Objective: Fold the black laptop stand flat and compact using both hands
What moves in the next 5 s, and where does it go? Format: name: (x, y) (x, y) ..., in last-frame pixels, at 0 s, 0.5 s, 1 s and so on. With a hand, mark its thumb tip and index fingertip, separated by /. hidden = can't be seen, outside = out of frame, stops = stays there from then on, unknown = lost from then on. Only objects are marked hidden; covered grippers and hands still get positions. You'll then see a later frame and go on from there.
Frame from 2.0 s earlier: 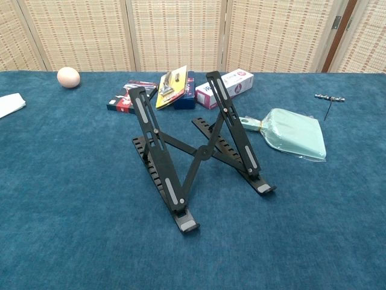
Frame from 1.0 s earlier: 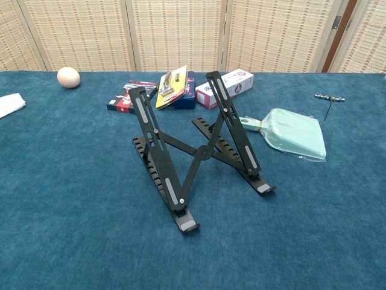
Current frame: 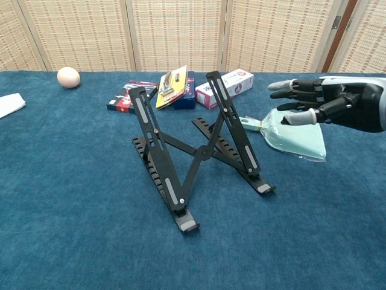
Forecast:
black laptop stand: (195, 153) (195, 153) (180, 157) (179, 165) (179, 166) (179, 166) (176, 166) (178, 175) (187, 186) (193, 188) (193, 188)
right robot hand: (282, 121)/(268, 88) (249, 123)/(238, 97) (227, 122)/(218, 101) (254, 135)/(240, 105) (268, 124)/(258, 94) (226, 111)/(220, 88) (206, 98)/(195, 82) (225, 105)/(194, 82) (255, 121)/(208, 89) (257, 133)/(210, 96) (245, 158)/(199, 111)

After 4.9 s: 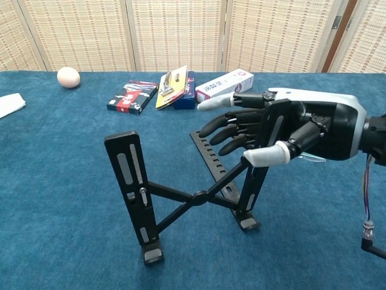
left robot hand: outside outside outside (0, 157)/(13, 98) (1, 177)/(64, 115) (28, 177)/(101, 131) (70, 167)/(139, 139) (95, 169)/(161, 153) (88, 150)/(157, 140) (41, 99)/(114, 89) (1, 67)/(79, 51)
right robot hand: (244, 155)/(197, 108) (253, 167)/(210, 127) (262, 161)/(218, 126) (290, 88)/(242, 49) (314, 36)/(266, 5) (325, 32)/(278, 0) (332, 34)/(286, 0) (337, 37)/(291, 3) (332, 68)/(284, 25) (311, 125)/(259, 70) (266, 144)/(225, 90)

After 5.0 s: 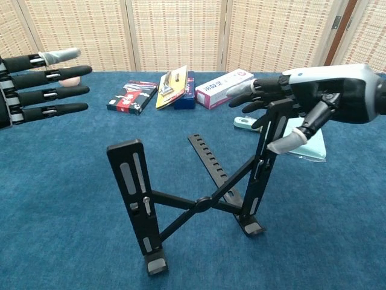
black laptop stand: (197, 193) (185, 184) (182, 194) (182, 196) (182, 196) (182, 196) (181, 196) (177, 196) (163, 196) (154, 194) (153, 191)
left robot hand: (0, 68)/(80, 52) (11, 65)/(64, 34) (51, 137)/(92, 81) (84, 164)/(120, 105) (97, 171)/(132, 113) (100, 172)/(131, 116) (100, 174)/(127, 119) (103, 178)/(129, 124) (103, 180)/(128, 127) (104, 182)/(128, 129) (110, 184)/(132, 131)
right robot hand: (268, 147)/(226, 94) (227, 97)/(215, 43) (268, 125)/(222, 49) (287, 172)/(221, 104) (281, 198)/(212, 143) (262, 202)/(196, 156) (248, 198)/(185, 154) (240, 197)/(177, 155) (224, 198)/(160, 154) (214, 198)/(149, 154) (207, 196)/(143, 151)

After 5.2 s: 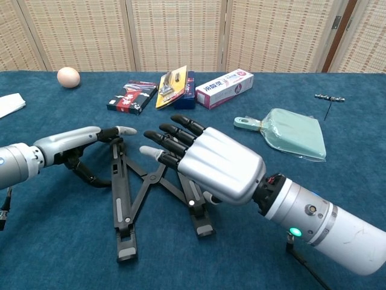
black laptop stand: (154, 189) (156, 187) (154, 190) (154, 190) (154, 190) (154, 190) (153, 190) (148, 190) (142, 190) (140, 191) (138, 191)
left robot hand: (115, 184)/(136, 132) (124, 185)/(145, 131) (110, 177)/(134, 123) (58, 148)/(75, 91) (36, 143)/(51, 84) (29, 141)/(42, 81) (25, 139)/(36, 78) (24, 141)/(34, 81) (23, 142)/(34, 82) stops
right robot hand: (204, 195)/(140, 149) (194, 190)/(130, 143) (194, 184)/(130, 135) (203, 189)/(123, 150) (207, 203)/(120, 189) (201, 207)/(119, 203) (192, 210)/(110, 208) (183, 209)/(107, 208) (165, 204)/(100, 205) (159, 204)/(93, 203) (156, 204)/(91, 201)

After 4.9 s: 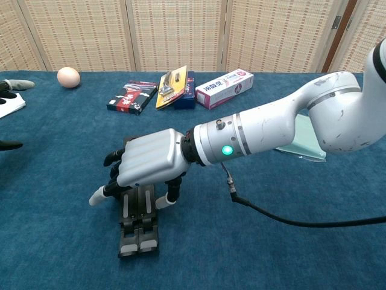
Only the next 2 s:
left robot hand: (23, 144)/(34, 85) (25, 144)/(37, 85) (20, 137)/(33, 75) (0, 123)/(14, 58) outside
right robot hand: (156, 205)/(90, 203) (156, 198)/(91, 194) (173, 175)/(108, 157) (258, 117)/(209, 73) (385, 91)/(371, 39)

